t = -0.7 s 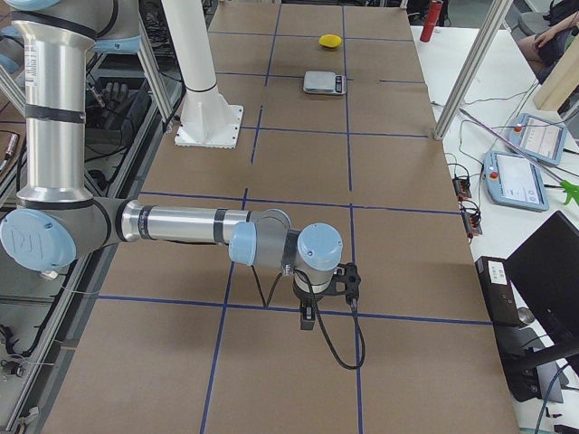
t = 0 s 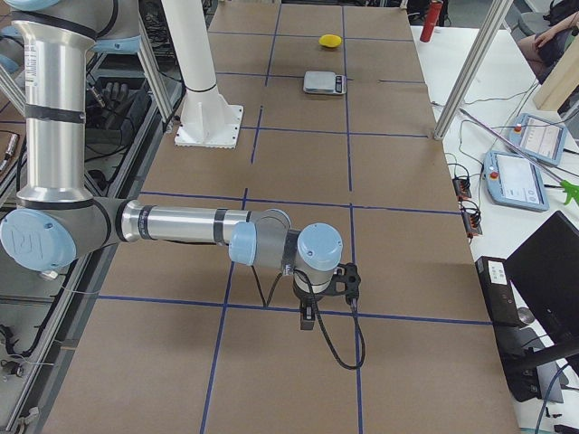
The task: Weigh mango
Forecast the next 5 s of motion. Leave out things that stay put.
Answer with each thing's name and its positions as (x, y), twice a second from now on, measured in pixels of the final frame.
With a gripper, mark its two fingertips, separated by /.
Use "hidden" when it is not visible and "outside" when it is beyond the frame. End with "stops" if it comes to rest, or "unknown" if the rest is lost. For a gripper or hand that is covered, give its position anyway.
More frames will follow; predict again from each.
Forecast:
yellow mango: (330, 41) (330, 41) (330, 41) (330, 41) (330, 41) (330, 41) (330, 42) (327, 49) (324, 58) (320, 67) (320, 71)
right gripper: outside outside outside outside outside (327, 45)/(328, 38) (327, 49)/(328, 41) (324, 56)/(325, 49) (320, 65)/(322, 58) (316, 75)/(318, 67) (316, 79)/(318, 71)

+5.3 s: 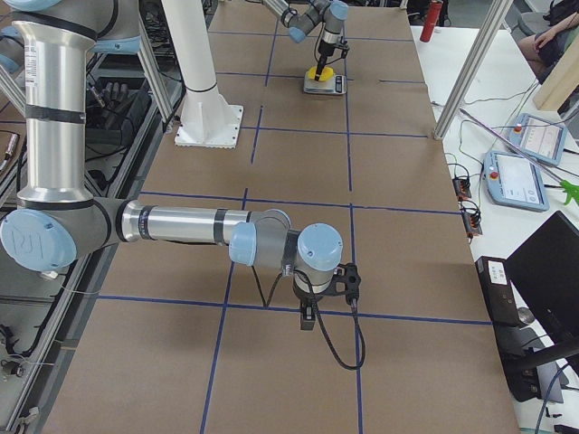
right gripper: (317, 80)/(318, 73) (318, 80)/(320, 73) (324, 66)/(325, 59) (331, 50)/(331, 42) outside outside outside outside outside outside outside

